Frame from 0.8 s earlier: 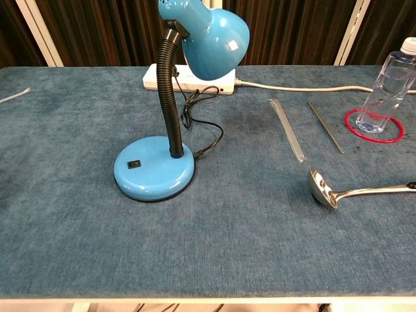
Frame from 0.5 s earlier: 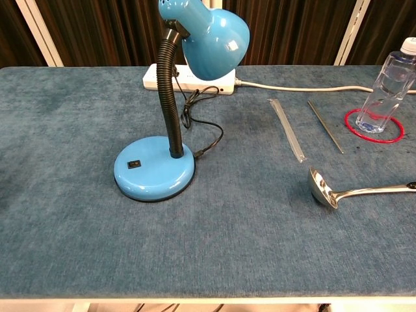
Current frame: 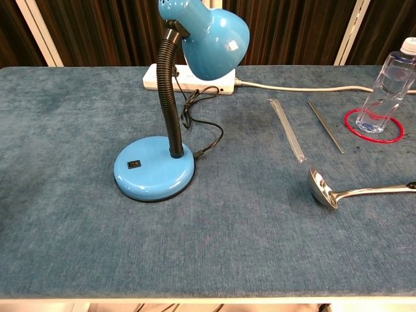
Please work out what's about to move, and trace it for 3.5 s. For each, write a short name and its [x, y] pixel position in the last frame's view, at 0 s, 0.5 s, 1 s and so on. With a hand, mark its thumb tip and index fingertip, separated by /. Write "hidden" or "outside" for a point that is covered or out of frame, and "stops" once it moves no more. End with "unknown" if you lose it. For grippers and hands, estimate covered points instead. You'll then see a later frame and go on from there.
left robot hand: outside [3, 162]/[45, 92] [65, 193]/[108, 140] [82, 203]/[125, 158] [87, 206]/[130, 162] [86, 206]/[128, 163] [72, 194]/[109, 144] [23, 148]/[46, 64]

